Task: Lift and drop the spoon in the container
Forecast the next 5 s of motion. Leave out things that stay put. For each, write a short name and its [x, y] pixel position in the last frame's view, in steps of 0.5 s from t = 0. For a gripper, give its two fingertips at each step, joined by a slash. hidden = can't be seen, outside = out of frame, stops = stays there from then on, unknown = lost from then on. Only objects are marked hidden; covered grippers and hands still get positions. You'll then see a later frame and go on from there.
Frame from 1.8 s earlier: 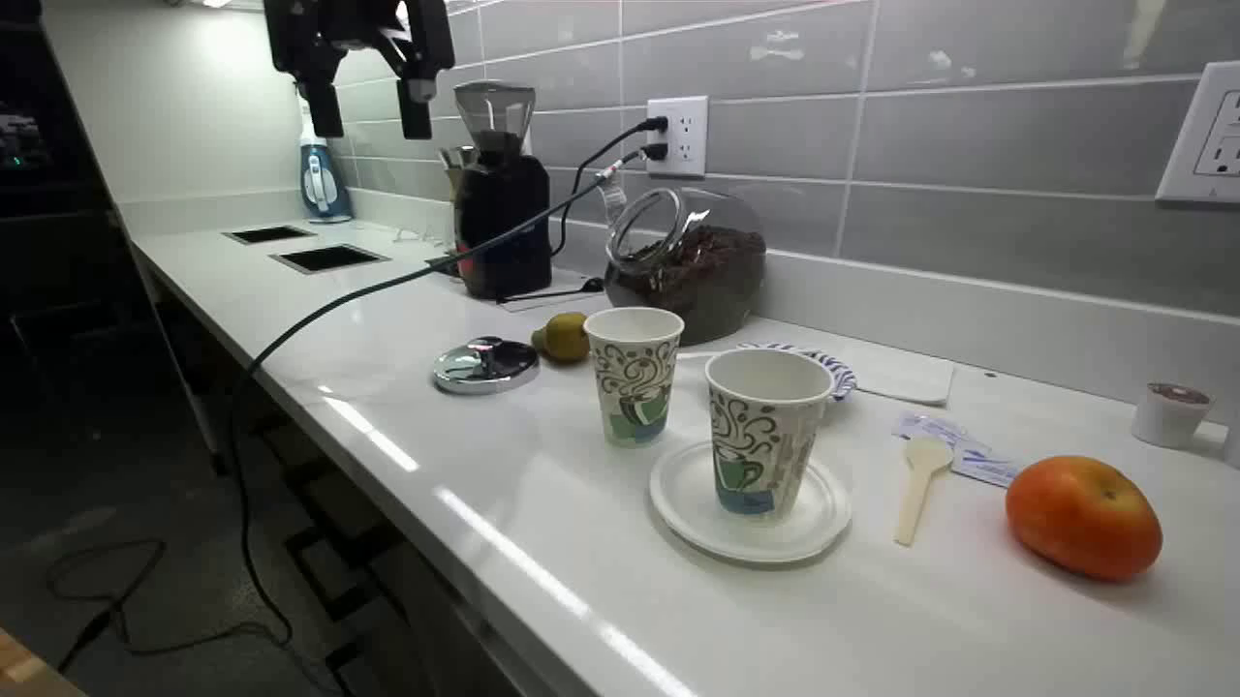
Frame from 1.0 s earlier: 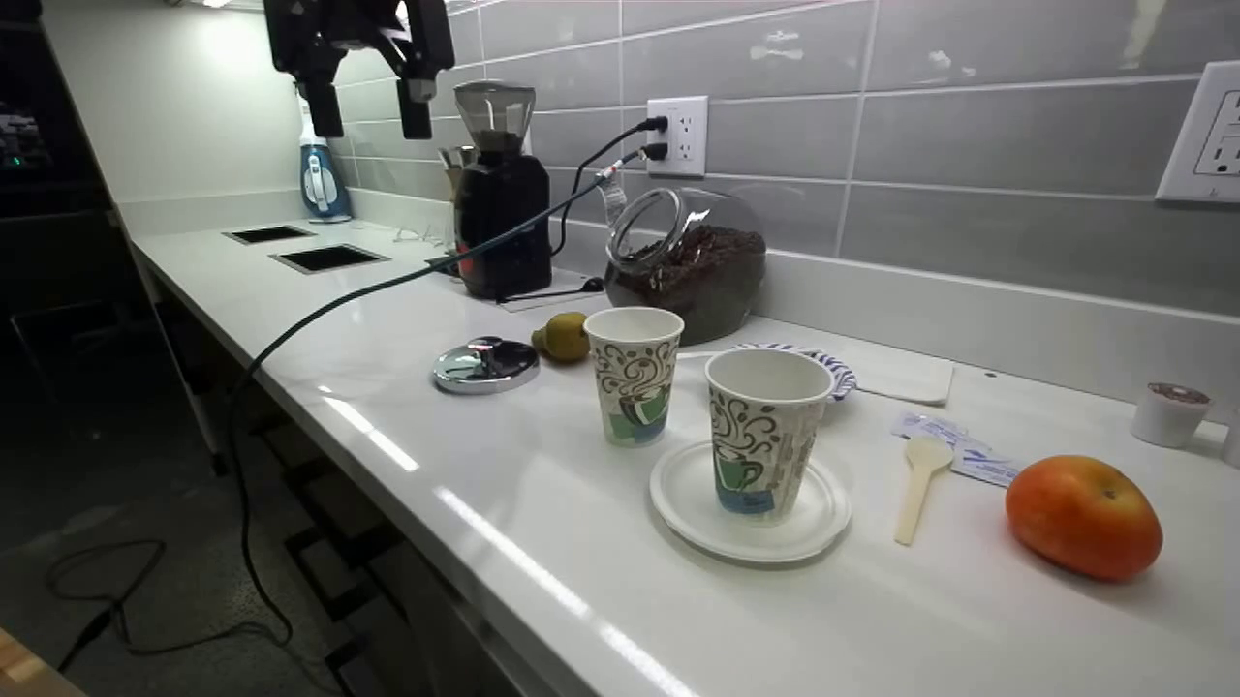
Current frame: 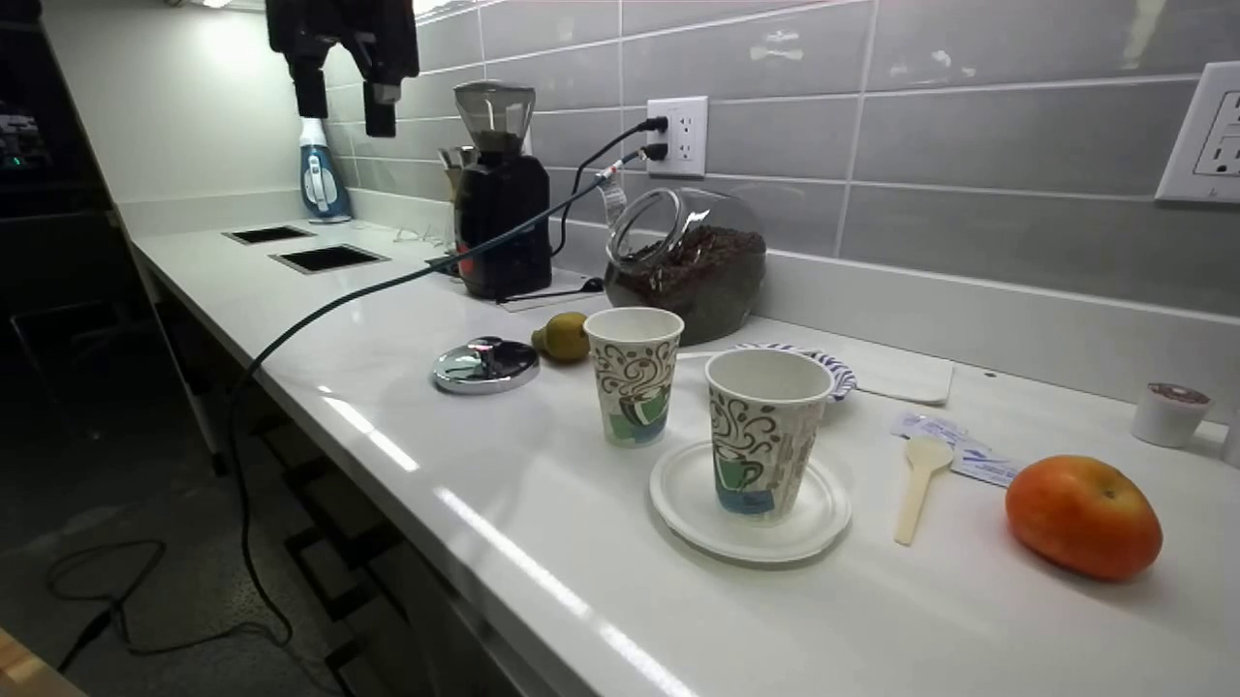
gripper: [384, 135]/[322, 119] [416, 151]/[384, 126] [462, 225]/[445, 204] [465, 232]/[449, 211] [498, 223]/[494, 193] [550, 218]/[555, 178] [554, 214]/[559, 172] [587, 213]/[589, 182] [609, 241]/[612, 214] [624, 251]/[624, 229] [636, 259]/[634, 235]

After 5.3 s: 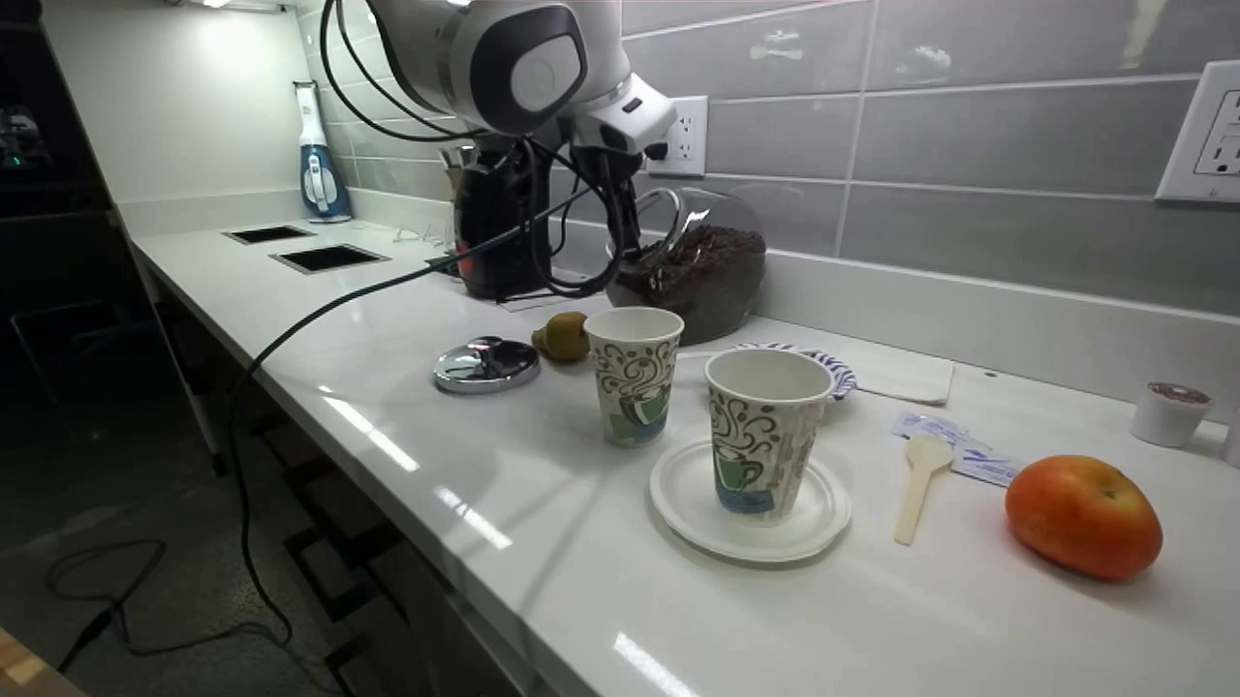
gripper: [635, 259]/[633, 237] [628, 255]/[626, 238] [630, 250]/[630, 249] [631, 249]/[631, 248] [627, 230]/[627, 229] [628, 234]/[628, 232] [626, 233]/[626, 231] [622, 241]/[623, 238] [616, 219]/[616, 217] [596, 210]/[597, 208] [592, 216]/[593, 213]

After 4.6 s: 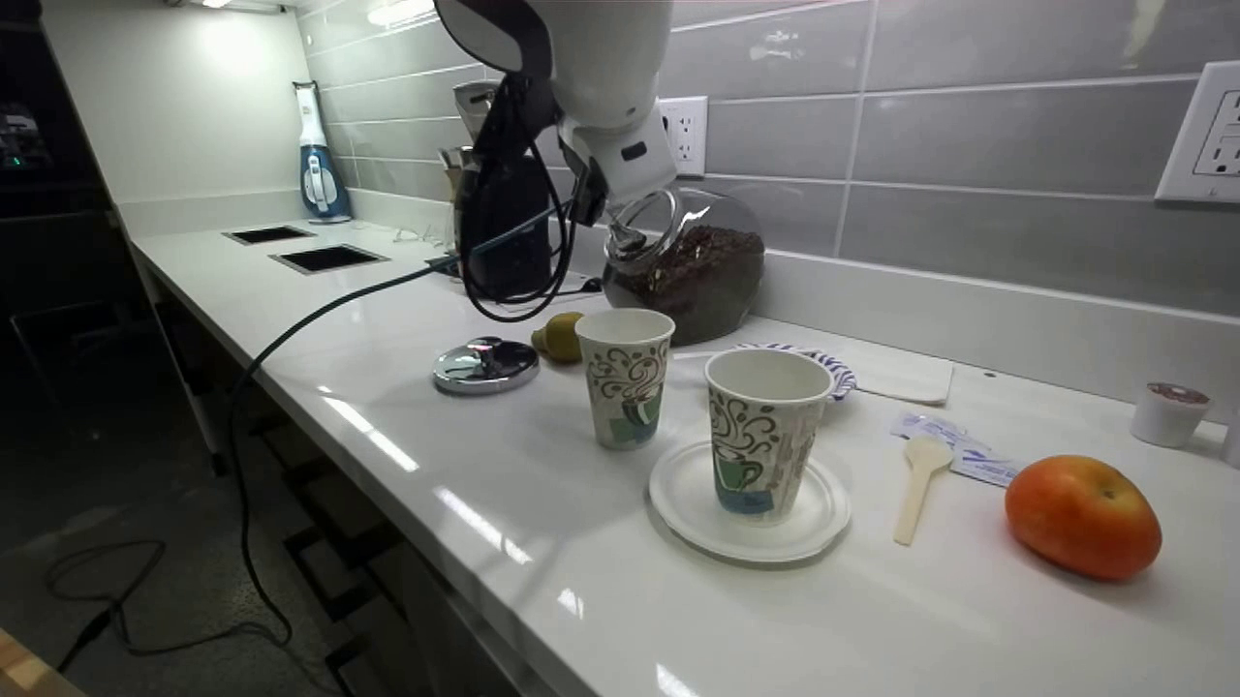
gripper: [594, 213]/[595, 211] [593, 215]/[594, 213] [609, 203]/[610, 201] [613, 201]/[614, 199] [613, 202]/[614, 199] [604, 225]/[605, 223] [612, 231]/[613, 228] [618, 245]/[619, 243] [629, 247]/[630, 245] [639, 249]/[640, 247] [642, 250]/[643, 248]

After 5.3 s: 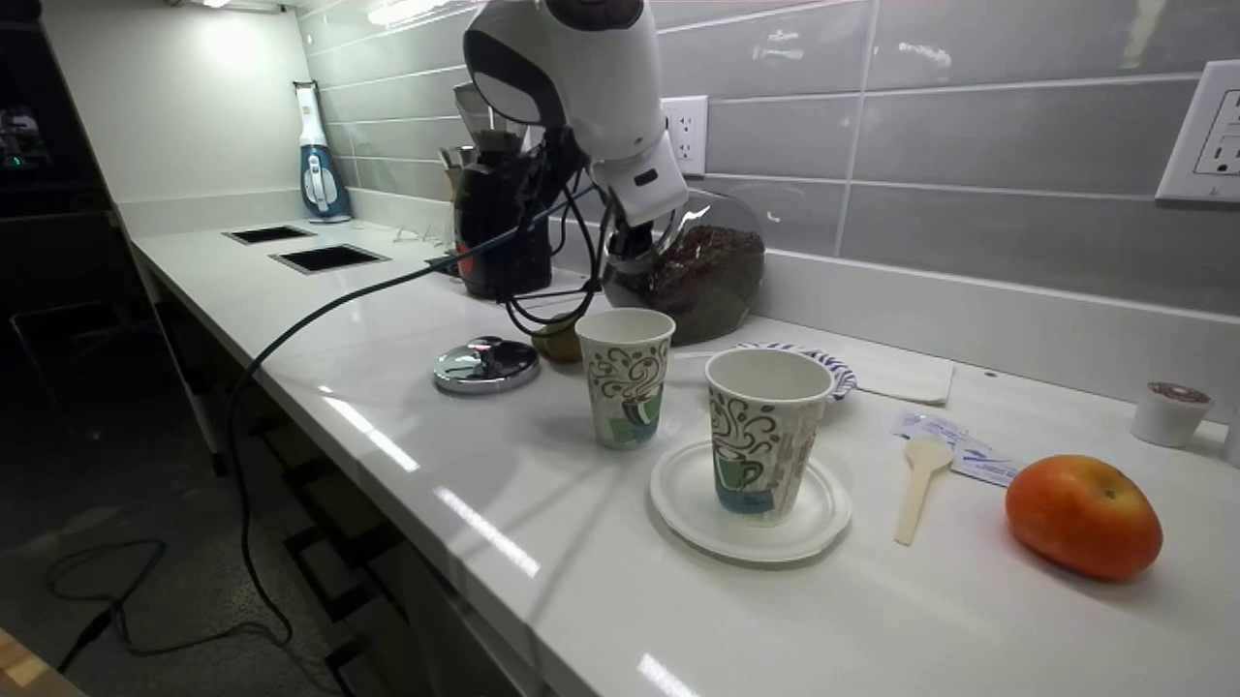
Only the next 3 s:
gripper: [642, 252]/[644, 248] [633, 258]/[644, 225] [628, 264]/[645, 209] [631, 230]/[639, 197] [622, 222]/[623, 219] [580, 307]/[577, 278] [545, 392]/[525, 339]

